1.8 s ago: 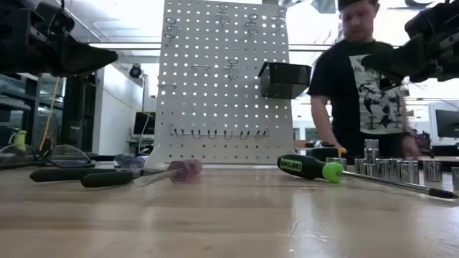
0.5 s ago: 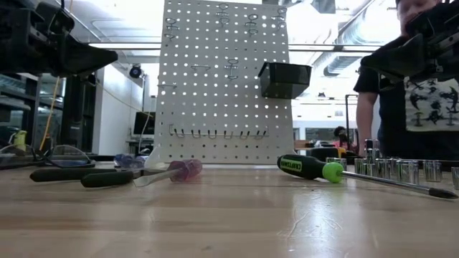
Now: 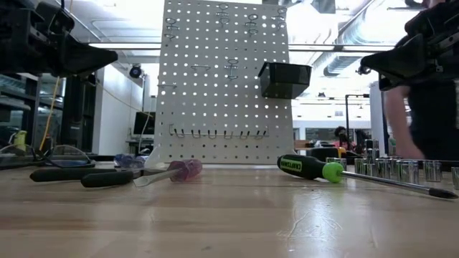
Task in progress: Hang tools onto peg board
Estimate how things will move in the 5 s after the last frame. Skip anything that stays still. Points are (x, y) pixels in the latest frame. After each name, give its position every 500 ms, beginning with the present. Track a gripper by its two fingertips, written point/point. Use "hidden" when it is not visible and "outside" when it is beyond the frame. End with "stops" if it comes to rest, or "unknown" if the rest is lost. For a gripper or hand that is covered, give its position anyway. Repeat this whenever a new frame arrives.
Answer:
robot's right gripper: (362, 64)/(362, 64) (362, 64)/(362, 64) (362, 64)/(362, 64) (360, 59)/(360, 59) outside outside (376, 32)/(377, 37) (410, 133)/(413, 134) (395, 165)/(397, 160) (397, 182)/(399, 173) (404, 180)/(404, 178)

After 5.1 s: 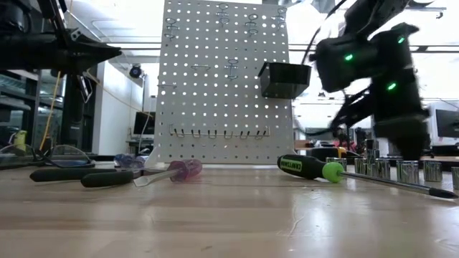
robot's left gripper: (122, 53)/(122, 53) (122, 48)/(122, 48) (121, 30)/(121, 30) outside (178, 12)/(178, 12) (163, 51)/(166, 41) stops
robot's right gripper: (417, 171)/(417, 169) (329, 28)/(331, 30) (277, 42)/(282, 45) (277, 43)/(282, 48) (380, 48)/(378, 54) (373, 132)/(379, 133) (362, 142)/(372, 143) (374, 177)/(383, 172) (388, 157)/(390, 156) (301, 30)/(305, 34) (276, 53)/(285, 59)

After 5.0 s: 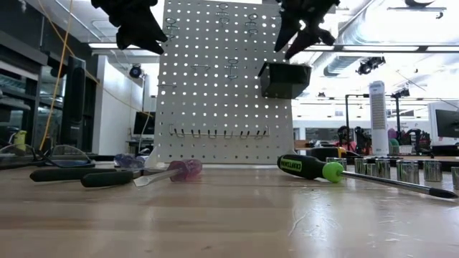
robot's right gripper: (276, 53)/(285, 59) (330, 28)/(337, 42) outside outside outside outside (298, 50)/(303, 53) (280, 49)/(289, 57) (323, 40)/(330, 54) outside outside

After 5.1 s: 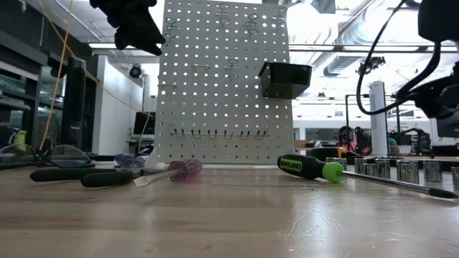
wide chrome socket: (432, 171) (432, 171) (432, 171) (432, 171) (432, 171) (432, 171) (432, 171) (432, 171) hidden (290, 37) hidden
robot's right gripper: outside outside (427, 90)/(429, 91) (288, 43)/(291, 45) (279, 48)/(288, 56) (387, 59)/(393, 71) (433, 140)/(448, 144) (431, 187)/(444, 182) (432, 186)/(434, 185) (309, 42)/(311, 44) (278, 57)/(285, 61)

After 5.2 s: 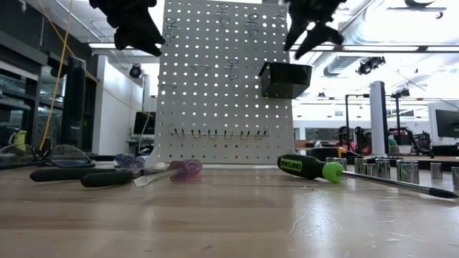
robot's right gripper: (285, 52)/(294, 59) (372, 92)/(380, 101) (368, 155)/(382, 158) (384, 190)/(394, 188) (356, 91)/(358, 92) (275, 46)/(279, 50) (304, 40)/(315, 55) (449, 130)/outside (442, 183)/outside (422, 181)/(424, 181) (342, 83)/(343, 84)

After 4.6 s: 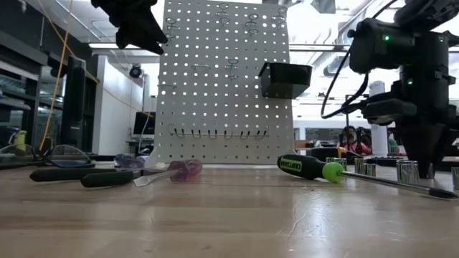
robot's left gripper: (163, 52)/(166, 43) (163, 52)/(166, 43) (163, 52)/(166, 43) (163, 52)/(166, 43) (163, 52)/(166, 43) (163, 53)/(166, 43) (163, 53)/(166, 44) (163, 53)/(166, 44) (163, 53)/(166, 44) (160, 56)/(163, 44) (167, 76)/(170, 55)
robot's right gripper: (424, 181)/(427, 181) (317, 60)/(319, 61) (276, 42)/(283, 48) (326, 31)/(336, 48) outside outside outside (326, 66)/(328, 68) (283, 48)/(291, 54) (326, 47)/(335, 60) (357, 91)/(372, 103)

